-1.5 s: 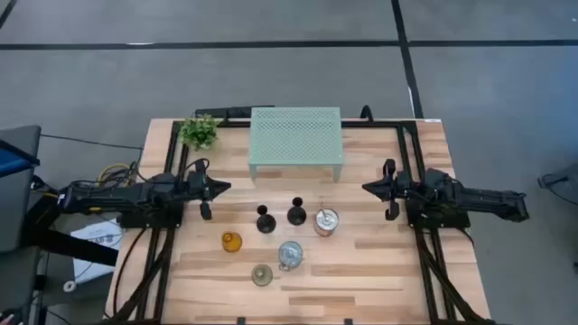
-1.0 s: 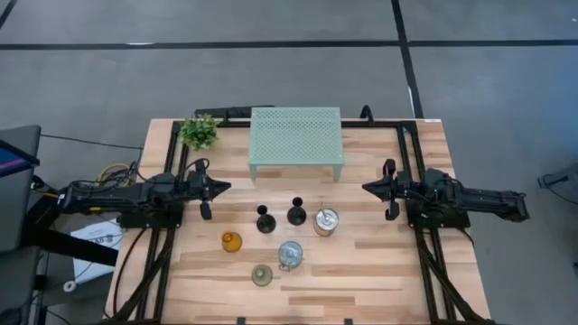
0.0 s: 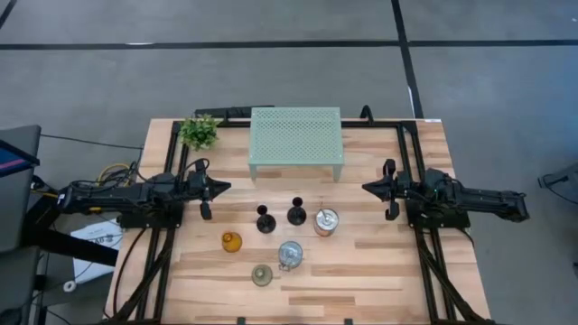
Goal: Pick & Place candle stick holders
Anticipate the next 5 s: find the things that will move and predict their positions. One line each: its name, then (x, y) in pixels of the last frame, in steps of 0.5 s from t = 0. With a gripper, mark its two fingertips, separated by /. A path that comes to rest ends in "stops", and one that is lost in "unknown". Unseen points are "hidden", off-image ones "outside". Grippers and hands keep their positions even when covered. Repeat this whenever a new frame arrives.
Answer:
robot's right gripper: (362, 186)/(362, 186) (362, 186)/(362, 186) (362, 186)/(362, 186) (362, 186)/(362, 186) (364, 183)/(364, 183) (364, 183)/(364, 183) (364, 181)/(364, 181) (365, 174)/(365, 174) (344, 190)/(344, 190) (341, 201)/(341, 201) (335, 207)/(335, 207)

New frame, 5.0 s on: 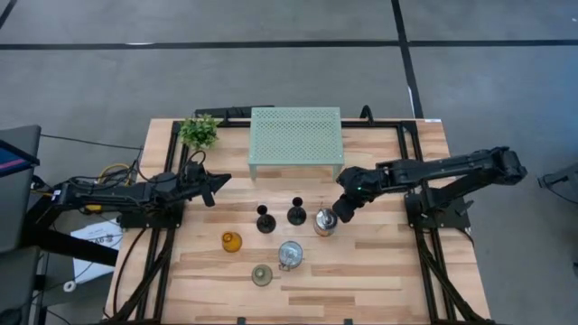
glass candle jar with orange label: (326, 222) (326, 222) (326, 222) (326, 223) (325, 224) (328, 212) (329, 179) (328, 146) (323, 127) (324, 114) (327, 110)
robot's right gripper: (335, 207)/(335, 207) (337, 210)/(337, 210) (335, 212)/(339, 209) (333, 215)/(336, 212) (333, 214)/(333, 213) (342, 204)/(342, 204) (343, 166)/(343, 166) (342, 132)/(342, 132) (331, 109)/(331, 109) (335, 100)/(335, 100) (336, 96)/(336, 96)

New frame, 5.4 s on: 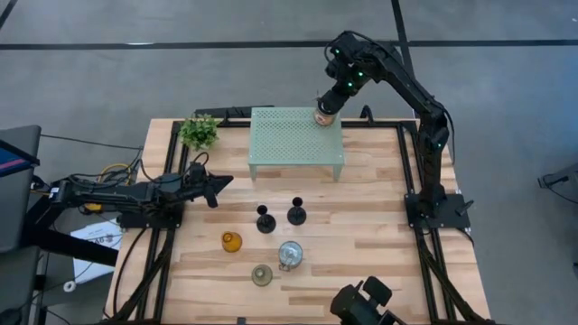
glass candle jar with orange label: (326, 111) (326, 115) (327, 119) (325, 122) (322, 126) stops
robot's right gripper: (334, 98)/(334, 98) (333, 100)/(333, 100) (335, 103)/(335, 103) (328, 115)/(328, 115) (328, 113)/(328, 113) (327, 113)/(331, 108) (331, 108)/(336, 101) (344, 101)/(348, 94) (355, 108)/(359, 102) (366, 128)/(368, 124) (343, 149)/(345, 145)

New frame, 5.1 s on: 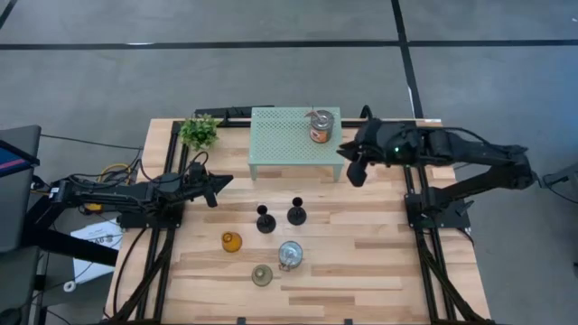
robot's right gripper: (337, 151)/(339, 147) (325, 150)/(327, 146) (310, 189)/(311, 185) (311, 205)/(311, 202) (313, 218)/(314, 215) (314, 238)/(315, 236) (299, 253)/(301, 251) stops

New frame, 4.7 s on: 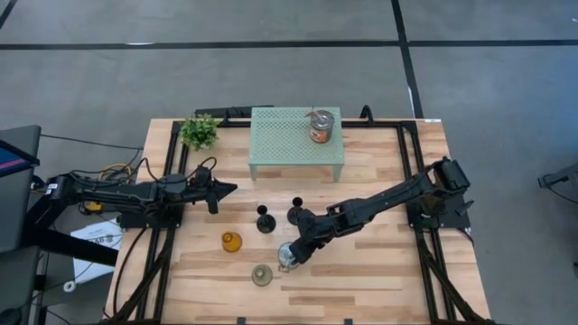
glass jar with handle and metal lid: (290, 256) (291, 258) (299, 253) (311, 245) (315, 241) (316, 241) (316, 241) (318, 240) (320, 239) (324, 224) (328, 200)
robot's right gripper: (298, 251)/(300, 249) (300, 250)/(301, 250) (303, 250)/(303, 250) (318, 236)/(318, 236) (323, 231)/(324, 230) (321, 234)/(324, 230) (323, 232)/(326, 229) (323, 232)/(323, 232) (326, 229)/(326, 229) (337, 220)/(337, 220) (347, 192)/(347, 192)

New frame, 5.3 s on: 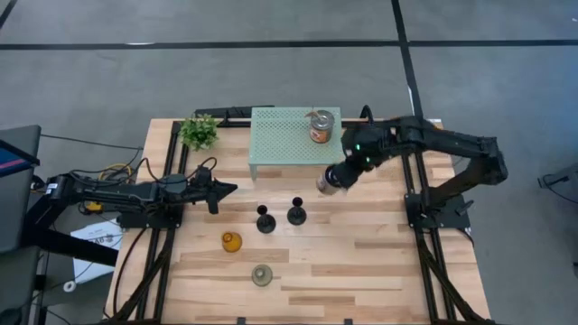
glass jar with handle and metal lid: (331, 180) (328, 157) (331, 150) (333, 148) (332, 147) (331, 146) (330, 144) stops
robot's right gripper: (344, 168)/(344, 168) (338, 145)/(338, 145) (341, 138)/(341, 138) (342, 135)/(342, 135) (340, 135)/(340, 135) (340, 132)/(340, 132) (339, 131)/(339, 131) (336, 129)/(336, 129) (335, 130)/(339, 127) (336, 133)/(339, 130) (339, 145)/(341, 142)

